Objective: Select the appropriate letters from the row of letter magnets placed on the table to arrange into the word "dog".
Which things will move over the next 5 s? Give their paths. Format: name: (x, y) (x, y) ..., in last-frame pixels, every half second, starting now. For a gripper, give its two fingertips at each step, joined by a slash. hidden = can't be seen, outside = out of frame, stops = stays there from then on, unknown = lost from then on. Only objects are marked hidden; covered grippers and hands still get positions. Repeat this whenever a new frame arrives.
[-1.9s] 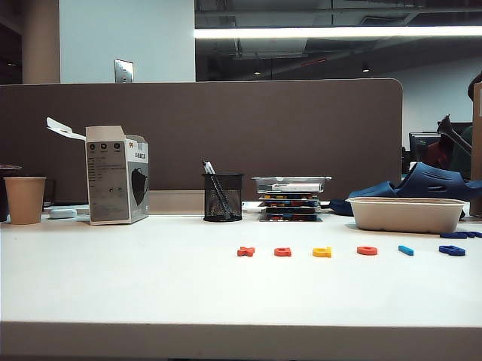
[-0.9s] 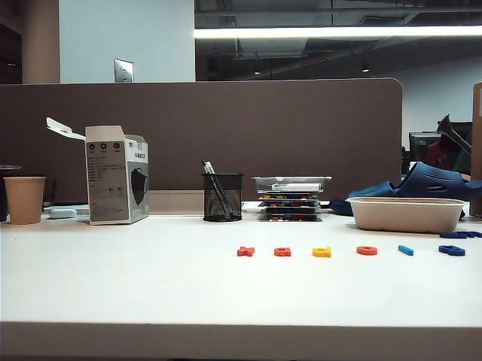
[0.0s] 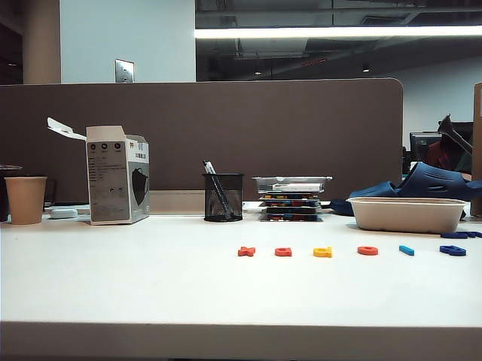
robot's right gripper: outside outside outside outside outside outside outside outside outside (401, 26)/(402, 26) (321, 140)/(352, 150)

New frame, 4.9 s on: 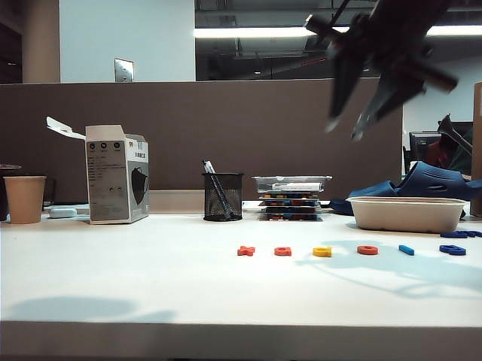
robot's right gripper: (332, 129)/(351, 136) (313, 197)/(349, 208) (308, 223)/(343, 233) (306, 235)/(342, 246) (303, 240)/(338, 251) (303, 243)/(338, 252) (305, 248)/(340, 255) (320, 253)/(341, 256) (317, 252)/(341, 256) (318, 252)/(340, 256) (322, 253)/(337, 255)

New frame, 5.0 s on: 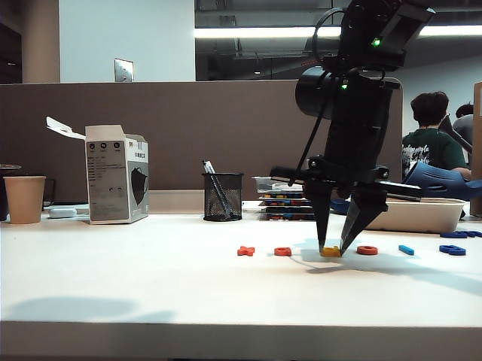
yellow letter d magnet: (331, 252) (332, 251) (346, 236) (305, 235) (259, 245) (246, 261) (247, 272) stops
robot's right gripper: (322, 253)/(337, 255) (324, 255)/(339, 257) (339, 240)/(356, 242) (302, 229)/(319, 232) (247, 227)/(264, 231) (244, 267)/(260, 270) (239, 269)/(269, 273) (236, 269)/(268, 274) (263, 230)/(292, 237) (336, 222)/(365, 225) (354, 222)/(381, 223)

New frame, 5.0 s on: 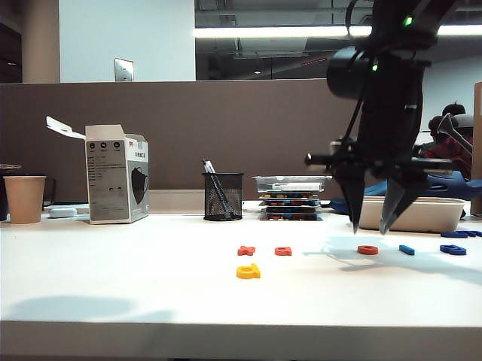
red letter o magnet: (368, 250) (368, 250) (368, 250) (368, 250) (369, 250) (370, 250) (375, 250) (365, 232) (318, 228) (278, 229) (299, 263)
robot's right gripper: (354, 227)/(381, 228) (353, 245)/(379, 246) (353, 247)/(379, 248) (356, 249)/(381, 250) (359, 249)/(379, 250) (361, 249)/(376, 249) (364, 249)/(379, 249) (364, 221)/(380, 223) (319, 227)/(336, 229) (264, 217)/(281, 220) (292, 258)/(309, 260)

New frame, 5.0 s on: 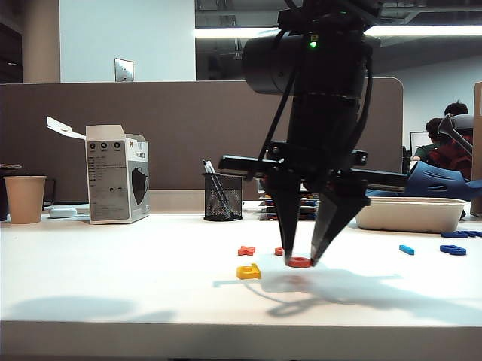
red letter o magnet: (299, 262) (293, 271) (279, 269) (280, 270) (296, 273) (305, 273) (311, 256) (309, 255) (298, 272) stops
robot's right gripper: (292, 259)/(310, 260) (285, 265)/(302, 267) (267, 266)/(308, 270) (271, 268)/(318, 272) (288, 271)/(335, 274) (304, 273)/(341, 275) (312, 264)/(356, 266) (298, 234)/(340, 238) (302, 236)/(344, 240) (313, 227)/(354, 229) (402, 199)/(440, 196)

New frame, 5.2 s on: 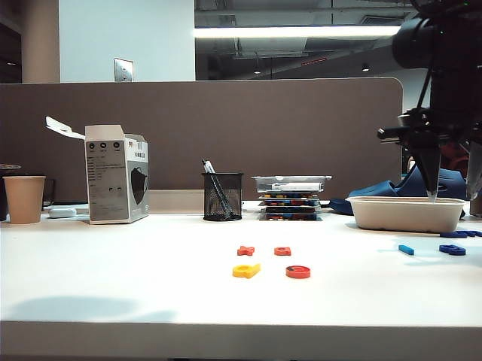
dark blue letter g magnet: (453, 250) (453, 250) (453, 250) (458, 250) (463, 249) (458, 221) (432, 217) (382, 230) (368, 266) (362, 272) (358, 273)
robot's right gripper: (431, 198)/(467, 196) (436, 248)/(471, 246) (434, 250)/(467, 248) (451, 252)/(477, 251) (461, 252)/(475, 252) (453, 222)/(468, 222) (424, 215)/(439, 217) (372, 221)/(388, 223) (349, 257)/(366, 260) (352, 271)/(370, 274) (347, 270)/(370, 275)

